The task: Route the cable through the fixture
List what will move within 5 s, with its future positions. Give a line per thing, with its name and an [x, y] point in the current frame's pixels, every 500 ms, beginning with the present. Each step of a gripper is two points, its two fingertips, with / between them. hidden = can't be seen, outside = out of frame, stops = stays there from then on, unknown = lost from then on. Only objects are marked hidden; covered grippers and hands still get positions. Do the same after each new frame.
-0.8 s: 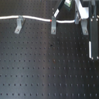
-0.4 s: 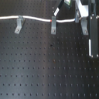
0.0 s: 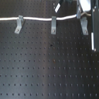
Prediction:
white cable: [49, 19] [50, 20] [51, 19] [52, 18] [52, 18] [52, 18] [53, 18] [53, 16] [53, 16] [52, 17] [51, 18]
robot gripper: [78, 18]/[79, 16] [78, 16]/[79, 14] [77, 14]/[78, 12] [75, 12]/[76, 10] [75, 12]/[76, 10] [75, 12]/[76, 10] [76, 12]/[77, 10] [77, 12]/[79, 10] [78, 12]/[79, 10] [78, 15]/[79, 13] [77, 16]/[78, 14]

